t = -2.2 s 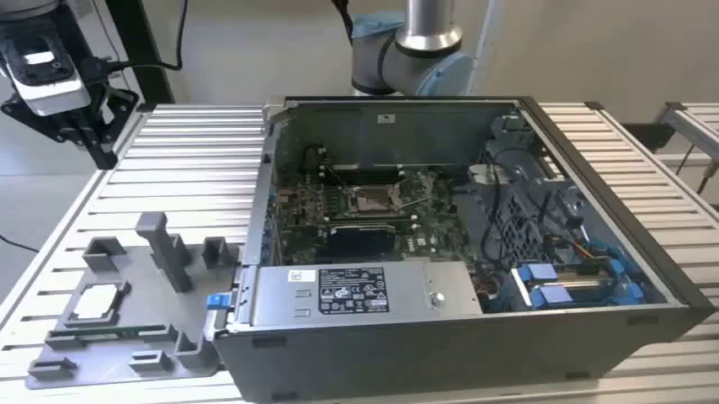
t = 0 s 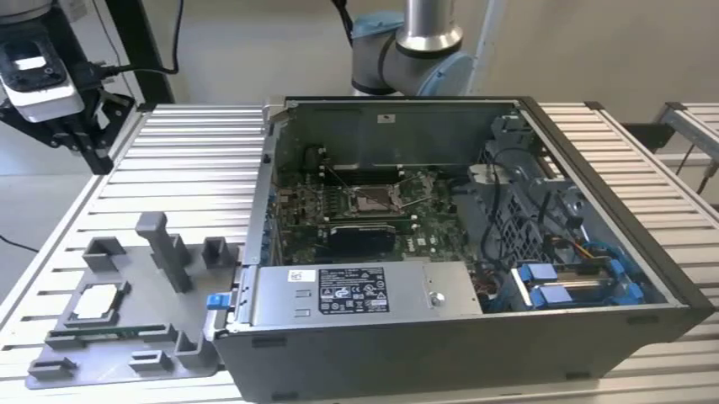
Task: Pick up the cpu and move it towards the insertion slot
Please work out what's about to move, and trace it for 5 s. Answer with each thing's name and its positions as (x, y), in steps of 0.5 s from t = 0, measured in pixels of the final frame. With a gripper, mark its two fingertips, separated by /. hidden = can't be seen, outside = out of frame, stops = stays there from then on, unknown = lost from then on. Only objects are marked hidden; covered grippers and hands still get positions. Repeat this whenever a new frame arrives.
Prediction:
gripper: (101, 168)/(101, 168) (94, 173)/(94, 173) (88, 177)/(88, 177) (81, 181)/(81, 181) (74, 186)/(74, 186) (67, 191)/(67, 191) (61, 196)/(61, 196) (55, 200)/(55, 200) stops

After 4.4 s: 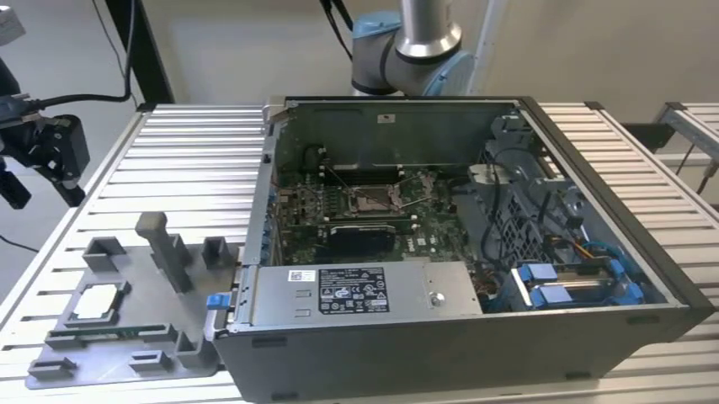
gripper: (50, 201)/(50, 201) (50, 201)/(50, 201) (50, 201)/(50, 201) (87, 192)/outside (87, 192)/outside (87, 193)/outside (89, 196)/(2, 197) (92, 202)/(6, 203) (95, 207)/(10, 209) (98, 213)/(15, 215) (101, 218)/(19, 221)

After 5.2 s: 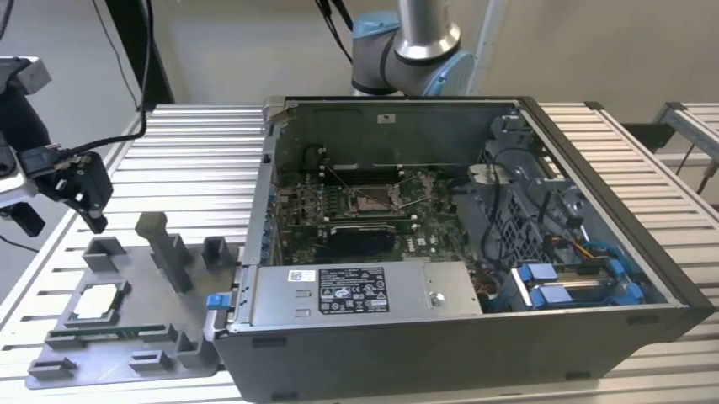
gripper: (102, 221)/(21, 223) (105, 226)/(25, 228) (109, 229)/(30, 232) (79, 240)/(79, 240) (81, 245)/(81, 245) (81, 250)/(81, 250) (82, 254)/(82, 254) (83, 259)/(83, 259) (85, 263)/(85, 263) (86, 266)/(86, 266) (87, 272)/(87, 272)

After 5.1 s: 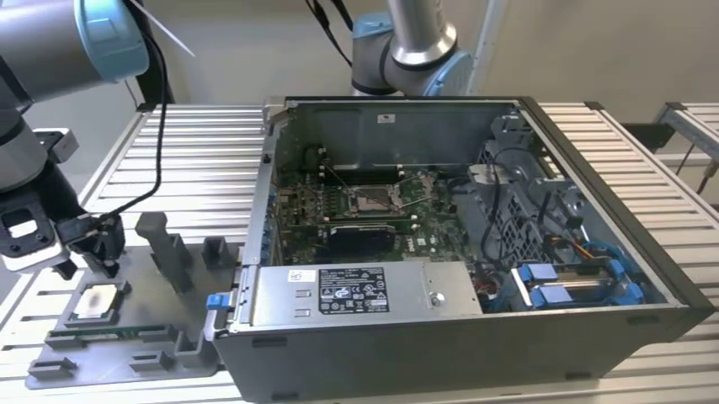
gripper: (86, 273)/(86, 273) (86, 280)/(86, 280) (86, 284)/(86, 284) (87, 287)/(87, 287) (87, 287)/(87, 287) (118, 280)/(47, 283) stops

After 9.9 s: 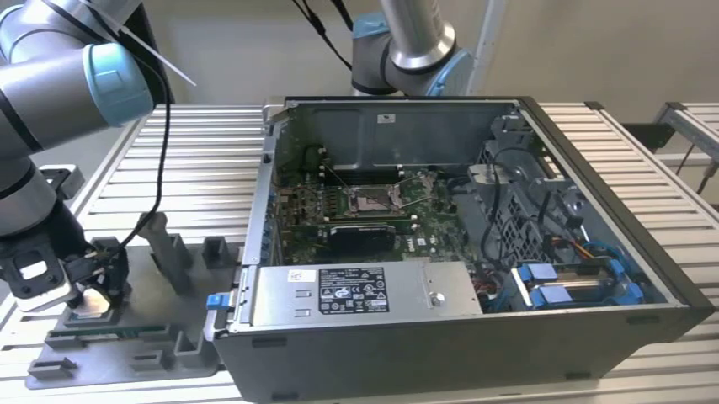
silver square CPU chip: (95, 301) (94, 299) (92, 297) (88, 294) (84, 290) (80, 285) (76, 281) (72, 278) (69, 274) (65, 270) (61, 267)
gripper: (91, 302)/(91, 302) (91, 301)/(91, 301) (89, 299)/(89, 299) (86, 296)/(86, 296) (83, 292)/(83, 292) (80, 288)/(80, 288) (77, 285)/(77, 285) (74, 281)/(74, 281) (71, 276)/(71, 276) (68, 272)/(68, 272) (64, 268)/(64, 268)

